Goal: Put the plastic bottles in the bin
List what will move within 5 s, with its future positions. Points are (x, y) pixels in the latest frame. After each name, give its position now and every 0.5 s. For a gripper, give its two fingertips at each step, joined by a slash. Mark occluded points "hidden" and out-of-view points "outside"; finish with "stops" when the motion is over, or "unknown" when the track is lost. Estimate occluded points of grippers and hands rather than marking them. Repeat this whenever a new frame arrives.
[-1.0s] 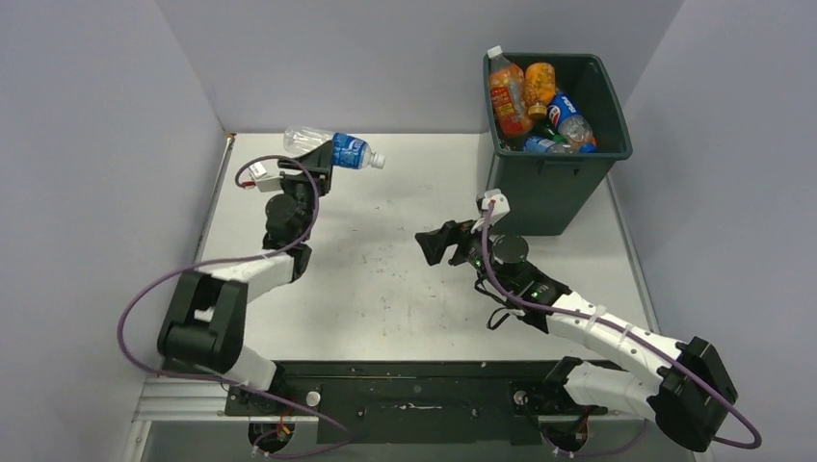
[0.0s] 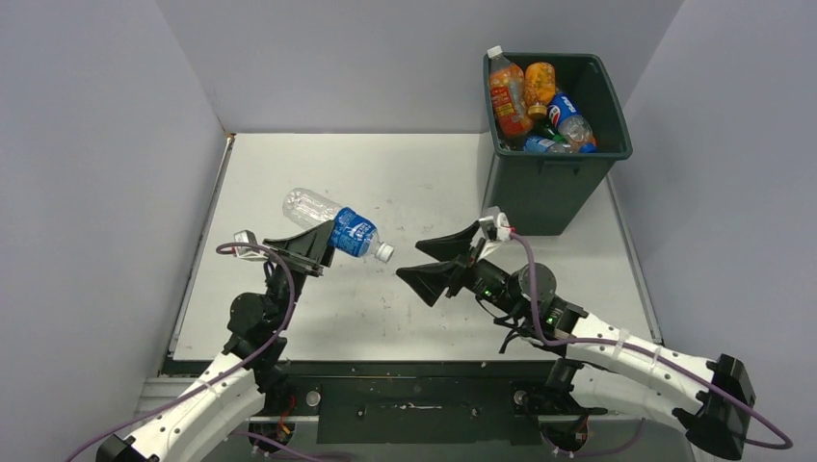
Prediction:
clear plastic bottle with blue label: (336, 223) (335, 220) (354, 210) (372, 212) (385, 237) (397, 258) (401, 257) (417, 253) (416, 254) hidden hidden
robot's left gripper: (338, 225)/(334, 220) (338, 222)/(334, 218) (340, 221)/(337, 217) (288, 189)/(330, 210) (376, 229)/(386, 274) (393, 234)/(397, 273) (399, 240)/(406, 256) (426, 254)/(435, 274) (420, 244)/(441, 287) (370, 217)/(404, 256) (364, 220)/(401, 254)
robot's right gripper: (398, 268)/(416, 242) (377, 260)/(395, 242) (376, 252)/(384, 245) (427, 228)/(438, 222) (425, 263)/(436, 255) (418, 272)/(428, 262) (425, 270)/(453, 237) (417, 242)/(445, 212) (412, 223)/(423, 213) (574, 99)/(594, 102) (641, 49)/(656, 60)

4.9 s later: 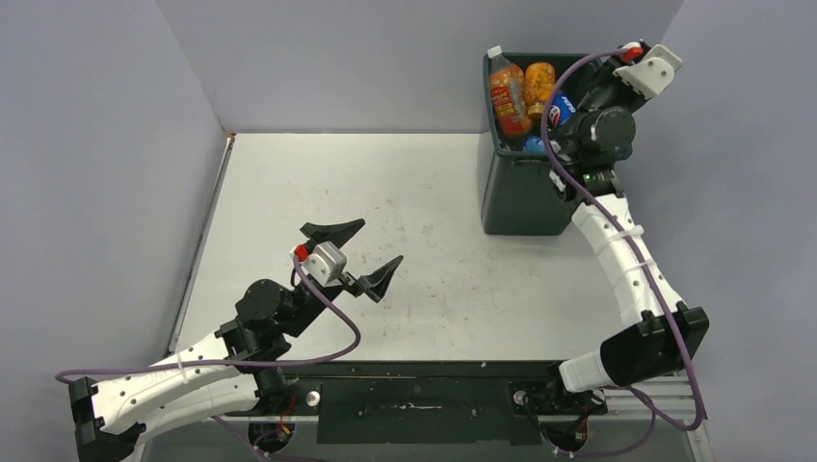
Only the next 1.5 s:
robot's left gripper: (365, 220)/(402, 254) (353, 218)/(393, 247) (356, 220)/(396, 247) (338, 214)/(382, 235)
robot's right gripper: (636, 50)/(651, 62) (629, 43)/(644, 55) (576, 19)/(617, 45) (510, 83)/(552, 91)

